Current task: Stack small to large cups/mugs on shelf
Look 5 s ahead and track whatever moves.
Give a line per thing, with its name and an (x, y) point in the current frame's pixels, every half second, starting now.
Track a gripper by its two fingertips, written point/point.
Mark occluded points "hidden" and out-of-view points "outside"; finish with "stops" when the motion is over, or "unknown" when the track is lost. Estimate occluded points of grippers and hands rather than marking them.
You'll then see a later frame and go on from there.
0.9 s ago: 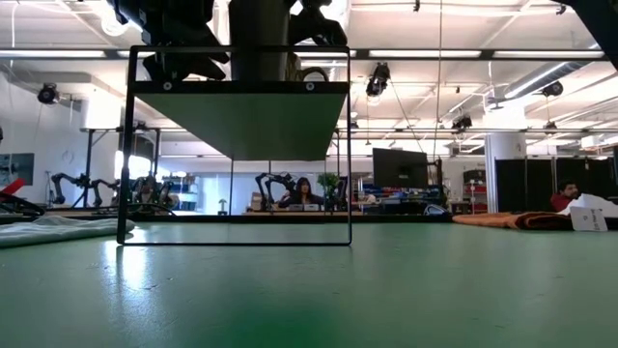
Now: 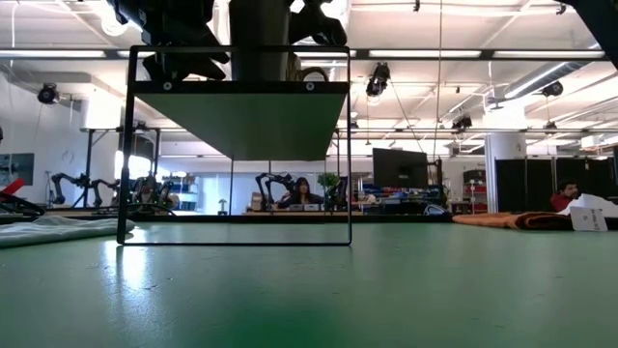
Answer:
robot's left gripper: (223, 73)/(225, 60) (221, 48)/(222, 32) outside outside outside outside (142, 37)/(132, 21) (145, 82)/(137, 67) (146, 93)/(139, 79) (147, 99)/(139, 86) (147, 100)/(139, 86)
robot's right gripper: (262, 30)/(273, 46) outside outside outside outside outside/(504, 11) (511, 9)/(493, 31) (496, 75)/(483, 94) (495, 80)/(483, 98) stops

